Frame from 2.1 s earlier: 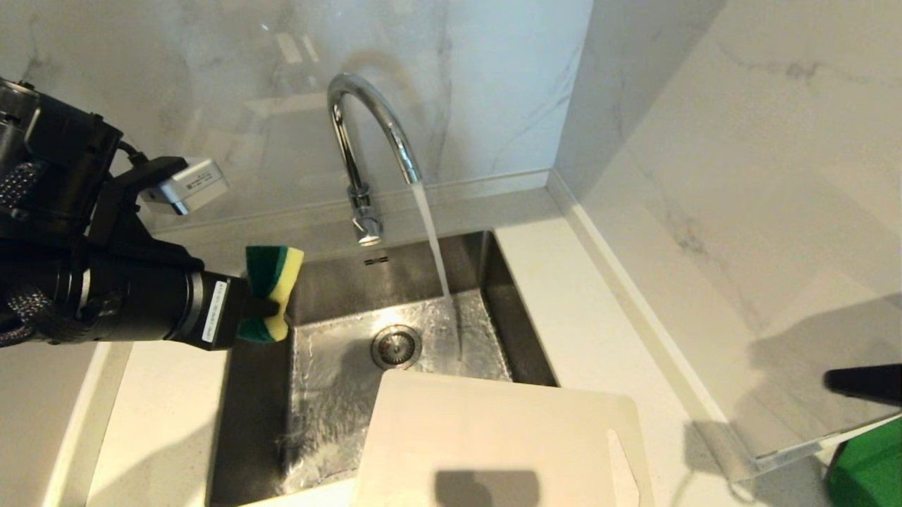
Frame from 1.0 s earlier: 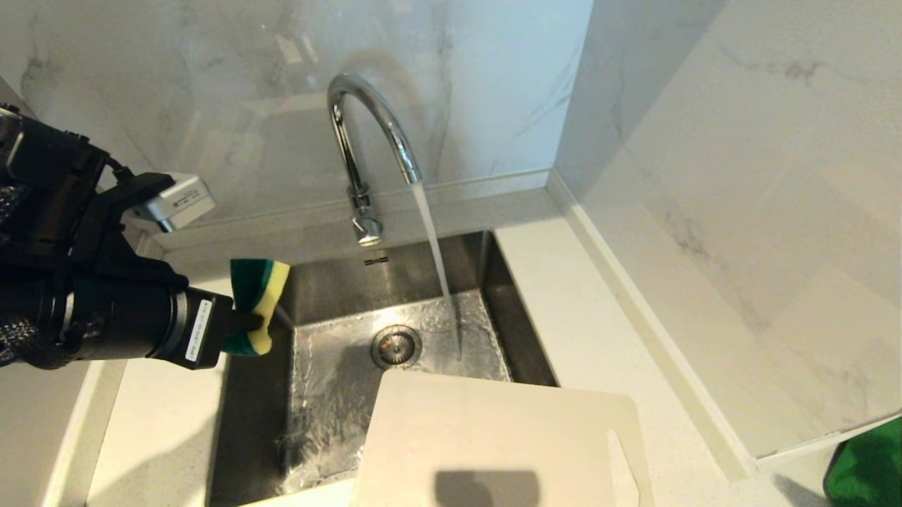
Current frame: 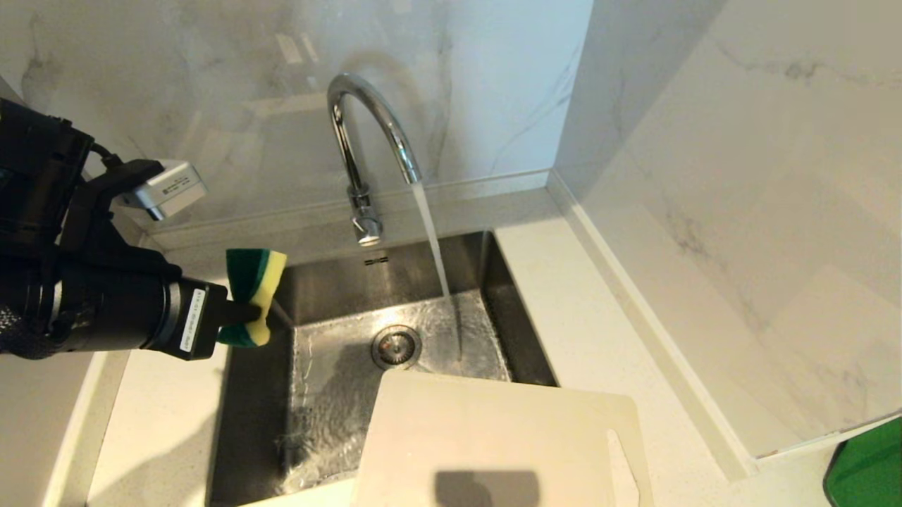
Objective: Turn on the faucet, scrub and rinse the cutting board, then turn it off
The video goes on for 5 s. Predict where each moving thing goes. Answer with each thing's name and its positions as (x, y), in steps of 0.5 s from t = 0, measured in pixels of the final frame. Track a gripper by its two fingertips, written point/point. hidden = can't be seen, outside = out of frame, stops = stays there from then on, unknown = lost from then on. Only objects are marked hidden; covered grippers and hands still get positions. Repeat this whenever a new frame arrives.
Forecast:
green and yellow sponge: (251, 297) (248, 302) (235, 308) (222, 313) (225, 311) (242, 303) (259, 294) (224, 312) (183, 335) (153, 366) (133, 384)
robot's left gripper: (261, 318)/(262, 318) (258, 322)/(260, 322) (254, 326)/(255, 327) (235, 328)/(236, 328) (227, 342)/(229, 343) (243, 322)/(244, 322) (263, 311)/(264, 311) (230, 318)/(232, 318) (191, 351)/(193, 351) (157, 380)/(158, 380) (134, 399)/(135, 399)

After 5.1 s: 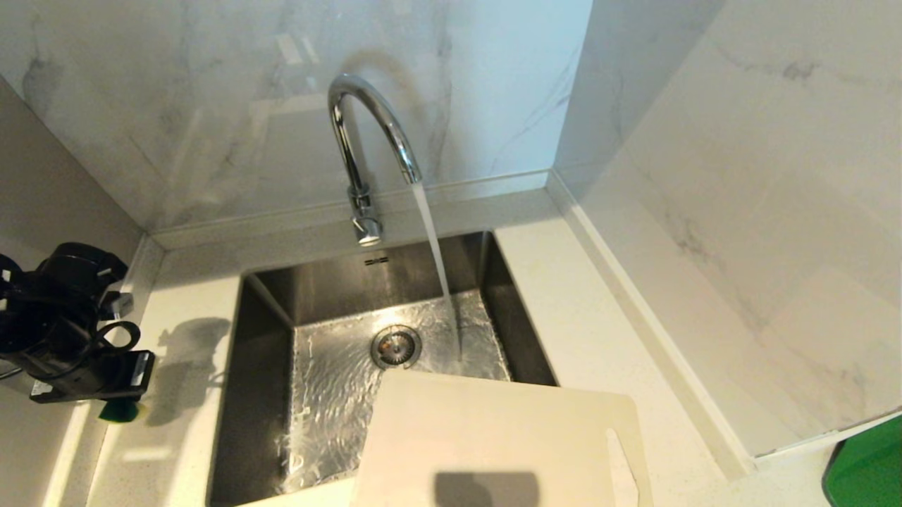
green and yellow sponge: (128, 389) (154, 400) stops
robot's left gripper: (127, 403)/(141, 401) (105, 402)/(161, 396) (165, 328)/(225, 328) (310, 271)/(312, 271) (350, 266)/(351, 266) (352, 254)/(353, 254) (350, 240)/(351, 240) (352, 227)/(353, 227) (354, 225)/(355, 225) (351, 215)/(352, 215) (348, 216)/(349, 216)

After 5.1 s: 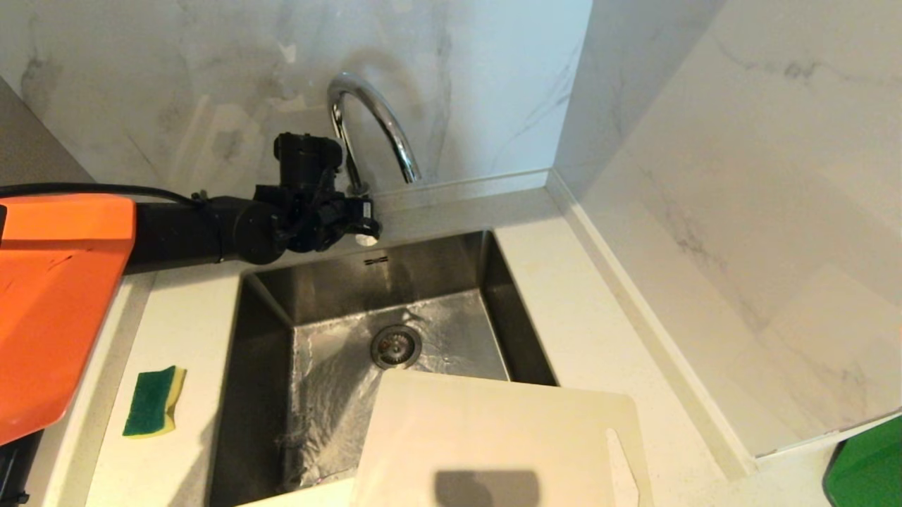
robot's left gripper: (348, 216)/(350, 216) (345, 215)/(346, 215) (309, 238)/(310, 238) (244, 276)/(246, 276) (150, 294)/(152, 294) (81, 309)/(82, 309) (13, 377)/(15, 377) outside outside outside outside

